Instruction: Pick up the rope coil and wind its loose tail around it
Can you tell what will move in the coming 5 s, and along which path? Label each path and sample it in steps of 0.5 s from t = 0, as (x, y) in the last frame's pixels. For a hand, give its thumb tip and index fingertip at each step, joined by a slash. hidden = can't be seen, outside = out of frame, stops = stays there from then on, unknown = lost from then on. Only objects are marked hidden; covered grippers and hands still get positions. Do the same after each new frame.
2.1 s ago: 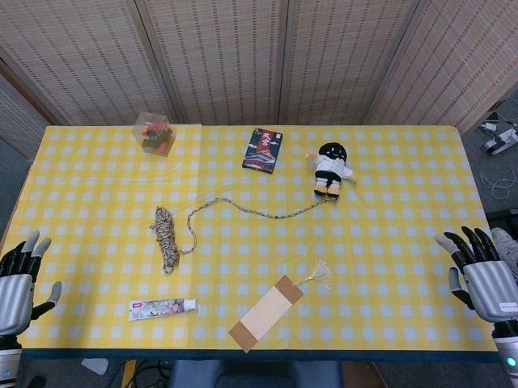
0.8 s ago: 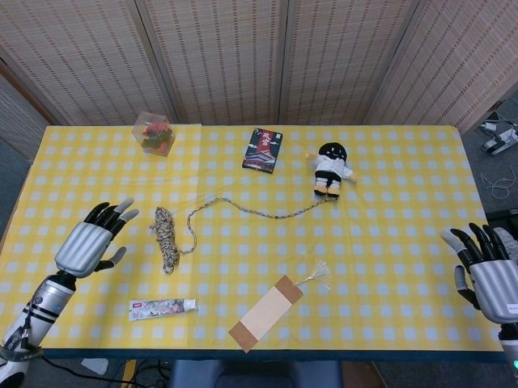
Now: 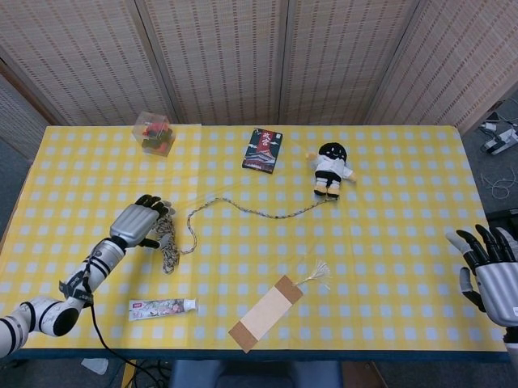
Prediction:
braided rope coil: (168, 237) (171, 237) (175, 231) (175, 231) (175, 231) (175, 231) (175, 231) (174, 227) (173, 223) (180, 216) (188, 218)
left hand: (168, 238)/(173, 211) (168, 240)/(170, 217) (144, 247)/(142, 229) (149, 245)/(151, 218) (159, 247)/(159, 219) (166, 247)/(159, 224) (167, 245)/(159, 225) (166, 241)/(158, 224) (164, 238)/(159, 221) (170, 231)/(164, 213) (178, 233)/(172, 213)
right hand: (465, 269)/(448, 234) (467, 270)/(450, 234) (468, 268)/(451, 233) (465, 268)/(448, 232) (466, 269)/(450, 233) (469, 269)/(452, 234) (470, 269)/(453, 234) (472, 269)/(455, 234) (475, 269)/(460, 234) (463, 265)/(445, 232) (432, 254)/(414, 229)

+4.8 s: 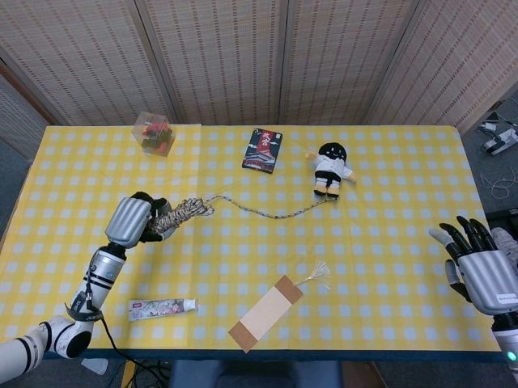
braided rope coil: (185, 213) (193, 226) (193, 235) (193, 240) (193, 244) (192, 245) (187, 245) (185, 244) (185, 244) (185, 244) (181, 239)
left hand: (174, 228)/(168, 209) (184, 240)/(178, 219) (185, 251)/(176, 230) (187, 256)/(178, 235) (188, 259)/(179, 239) (187, 259)/(178, 239) (183, 259)/(174, 239) (180, 259)/(171, 240) (180, 259)/(171, 240) (180, 259)/(171, 240) (177, 254)/(168, 235)
right hand: (449, 262)/(430, 231) (406, 242)/(391, 226) (360, 220)/(349, 208) (329, 214)/(318, 193) (314, 211)/(297, 179) (305, 213)/(294, 195) (299, 217)/(291, 201) (298, 217)/(291, 202) (300, 216)/(295, 206) (302, 216)/(298, 210) (302, 216)/(297, 211)

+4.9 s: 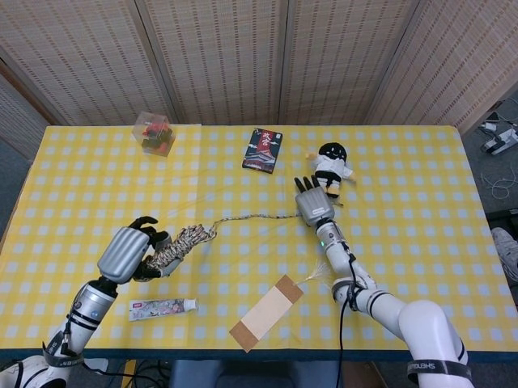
braided rope coil: (185, 244) (168, 221) (162, 201) (192, 203) (225, 224) (242, 237) (226, 224) (203, 200) (189, 187) (188, 185) (205, 210)
left hand: (180, 259)/(171, 240) (166, 235)/(155, 216) (163, 210)/(149, 196) (196, 208)/(182, 195) (229, 233)/(219, 213) (242, 251)/(236, 226) (223, 240)/(216, 215) (201, 217)/(192, 192) (189, 202)/(178, 178) (189, 196)/(176, 177) (206, 221)/(196, 201)
right hand: (303, 217)/(298, 212) (301, 215)/(296, 207) (287, 226)/(281, 216) (248, 226)/(241, 216) (232, 204)/(228, 195) (241, 185)/(239, 176) (274, 188)/(272, 180) (295, 210)/(292, 202) (298, 231)/(293, 223) (285, 249)/(278, 241) (237, 247)/(230, 238)

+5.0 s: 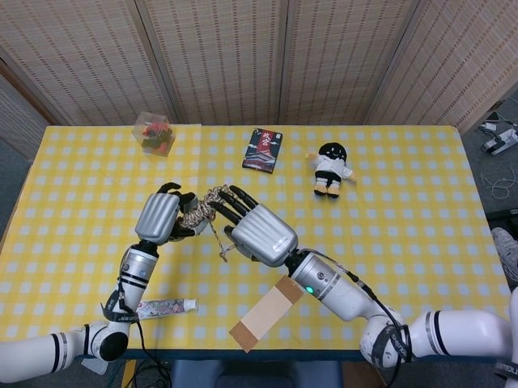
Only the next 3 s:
braided rope coil: (205, 210) (222, 237) (236, 248) (220, 230) (203, 208) (193, 200) (183, 202)
left hand: (206, 221)/(196, 201) (222, 250)/(215, 223) (231, 264)/(225, 238) (217, 248)/(210, 219) (201, 223)/(191, 199) (192, 213)/(181, 192) (183, 214)/(173, 193)
right hand: (237, 247)/(230, 238) (224, 222)/(218, 213) (237, 202)/(232, 194) (264, 203)/(260, 197) (277, 217)/(274, 210) (280, 228)/(268, 208) (312, 230)/(296, 189)

